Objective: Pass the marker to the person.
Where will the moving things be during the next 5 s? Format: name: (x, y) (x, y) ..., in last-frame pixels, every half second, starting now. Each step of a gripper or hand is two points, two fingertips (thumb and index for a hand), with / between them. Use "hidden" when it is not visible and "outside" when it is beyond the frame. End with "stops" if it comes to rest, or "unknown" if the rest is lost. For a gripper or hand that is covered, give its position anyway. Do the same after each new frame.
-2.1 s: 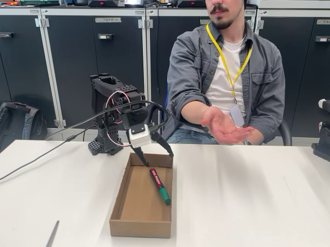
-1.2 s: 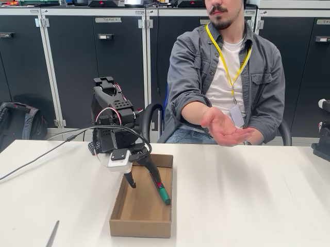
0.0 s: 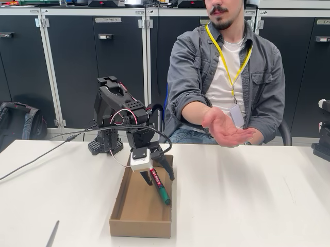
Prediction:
gripper: (152, 186)/(172, 183) (154, 190)/(174, 185) (146, 193)/(165, 189) (143, 197)/(162, 193) (154, 190)/(172, 185) (152, 190)/(167, 186) (150, 189)/(164, 186) (138, 193)/(152, 192) (132, 195)/(146, 195) (133, 202)/(148, 199) (144, 196)/(159, 193)

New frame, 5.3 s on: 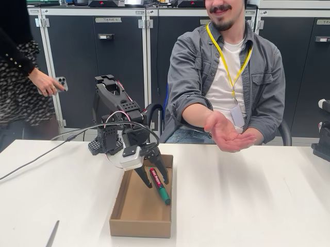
green-capped marker: (160, 186) (160, 186) (160, 186) (155, 189) (155, 189) (156, 189) (154, 188) (154, 186) (158, 178) (162, 168) (172, 152)
person's hand: (206, 130)/(255, 137) (206, 130)/(256, 137) (205, 130)/(255, 137) (205, 130)/(255, 138) (206, 131)/(255, 139) (206, 131)/(255, 138) (205, 130)/(254, 138) (205, 129)/(254, 139) (204, 129)/(253, 139) (202, 131)/(251, 139) (199, 131)/(249, 138)
gripper: (151, 190)/(166, 187) (155, 189)/(170, 186) (153, 191)/(168, 189) (146, 198)/(160, 198) (146, 200)/(161, 200) (154, 197)/(169, 195) (150, 196)/(162, 195) (149, 194)/(153, 194) (153, 191)/(157, 191) (157, 174)/(162, 172) (161, 149)/(166, 146)

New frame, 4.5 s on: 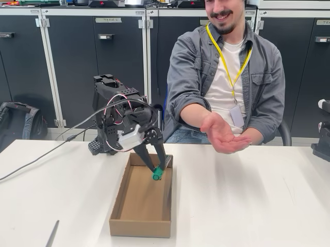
green-capped marker: (162, 168) (172, 152) (183, 140) (199, 140) (214, 140) (225, 143) (229, 142) (232, 141) (233, 140) (238, 137) (237, 136)
person's hand: (202, 131)/(251, 139) (199, 131)/(249, 138) (195, 132)/(246, 138) (189, 136)/(240, 145) (183, 141)/(235, 151) (183, 142)/(235, 152) (199, 132)/(238, 146) (222, 135)/(236, 146) (227, 137)/(236, 146) (229, 134)/(240, 143) (227, 134)/(238, 142)
gripper: (157, 174)/(162, 172) (161, 149)/(166, 146) (182, 149)/(186, 146) (200, 156)/(204, 152) (213, 143)/(218, 139) (229, 149)/(232, 145) (232, 142)/(235, 138) (232, 143)/(241, 130) (230, 144)/(243, 127) stops

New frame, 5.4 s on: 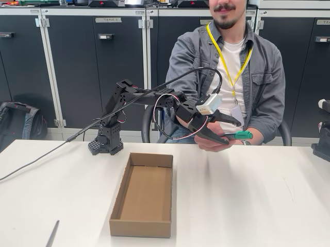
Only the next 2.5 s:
green-capped marker: (234, 136) (234, 139) (234, 143) stops
person's hand: (224, 134)/(235, 142) (223, 135)/(235, 144) (223, 137)/(236, 147) (222, 138)/(234, 149) stops

